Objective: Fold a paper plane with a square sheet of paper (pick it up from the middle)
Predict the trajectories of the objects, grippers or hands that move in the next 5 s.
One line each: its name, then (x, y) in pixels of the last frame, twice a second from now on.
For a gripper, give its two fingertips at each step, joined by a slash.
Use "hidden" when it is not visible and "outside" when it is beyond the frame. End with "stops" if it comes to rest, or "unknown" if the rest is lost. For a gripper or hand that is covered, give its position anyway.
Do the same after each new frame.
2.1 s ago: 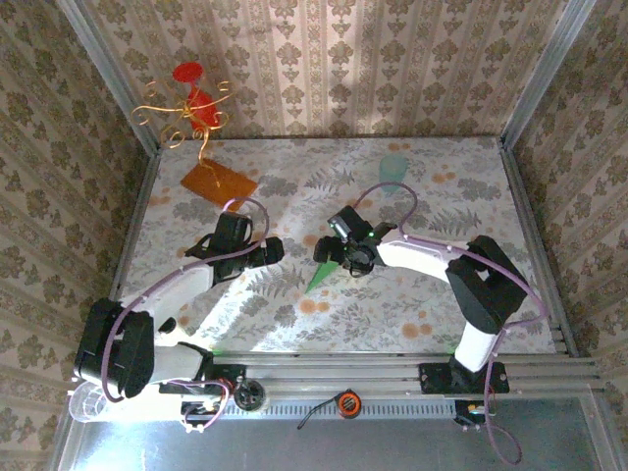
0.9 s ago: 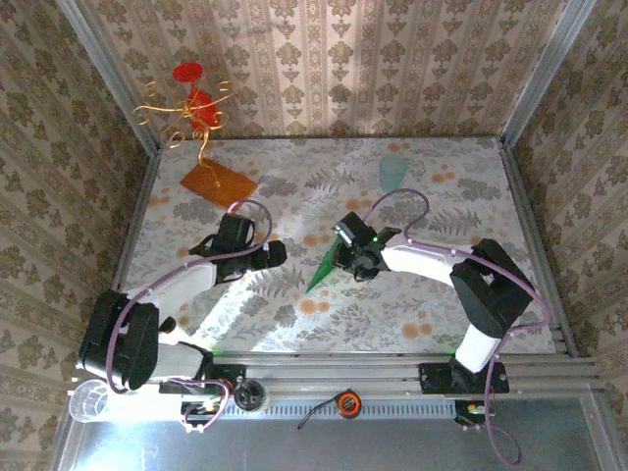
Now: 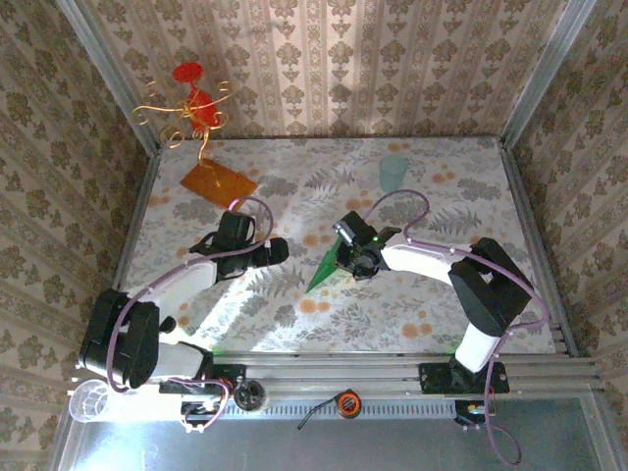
green paper plane: (329, 262) (326, 250) (313, 249) (313, 260) stops
robot's left gripper: (253, 256)/(283, 250) (251, 248)/(279, 240) (245, 244)/(273, 233) (261, 250)/(286, 241) (293, 261)/(308, 257) (304, 257)/(306, 256) stops
robot's right gripper: (343, 260)/(350, 264) (347, 254)/(348, 255) (320, 241)/(321, 242) (330, 260)/(332, 260) (335, 261)/(336, 261) (336, 260)/(336, 261) (338, 259)/(340, 259) (336, 252)/(348, 256) (311, 269)/(328, 268) stops

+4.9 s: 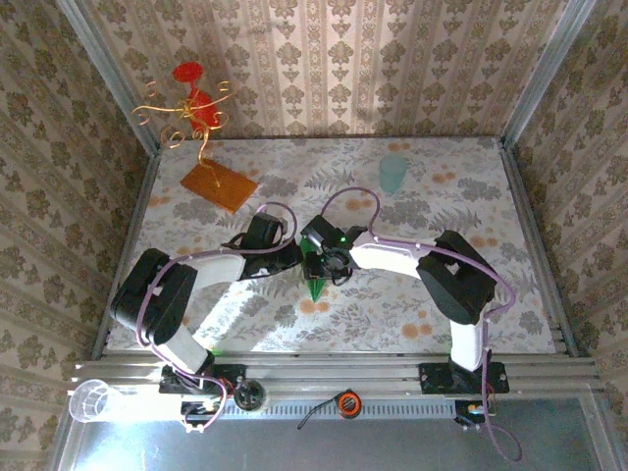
green paper plane: (316, 260) (316, 261) (318, 262) (320, 262) (321, 262) (332, 248) (346, 223) (345, 213) stops
robot's left gripper: (301, 256)/(302, 256) (301, 256)/(301, 256) (290, 254)/(298, 250) (268, 255)/(286, 246) (258, 256)/(282, 245) (249, 256)/(278, 245) (246, 261)/(275, 250) (251, 265)/(279, 254) (252, 264)/(280, 253) (253, 262)/(281, 253) (248, 257)/(277, 247)
robot's right gripper: (312, 272)/(324, 271) (314, 273)/(325, 273) (316, 274)/(326, 274) (323, 272)/(331, 272) (325, 273)/(330, 272) (333, 260)/(335, 260) (348, 225)/(349, 225) (345, 220)/(350, 220) (346, 225)/(355, 223) (346, 223)/(360, 222) (346, 221)/(361, 221)

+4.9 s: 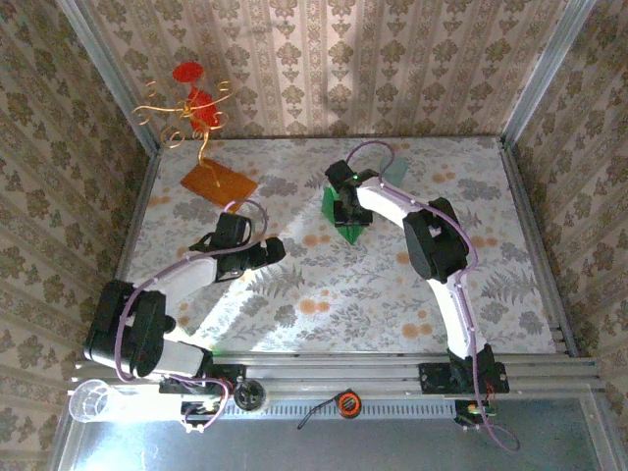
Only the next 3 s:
robot's left gripper: (251, 262)/(280, 252) (223, 235)/(255, 226) (175, 237)/(211, 225) (168, 242)/(203, 232) (183, 228)/(216, 225) (192, 220)/(226, 221) (192, 221)/(225, 222)
robot's right gripper: (346, 222)/(360, 221) (351, 196)/(372, 199) (433, 206)/(470, 218) (455, 225)/(490, 238) (437, 216)/(471, 223) (425, 216)/(459, 219) (425, 216)/(459, 219)

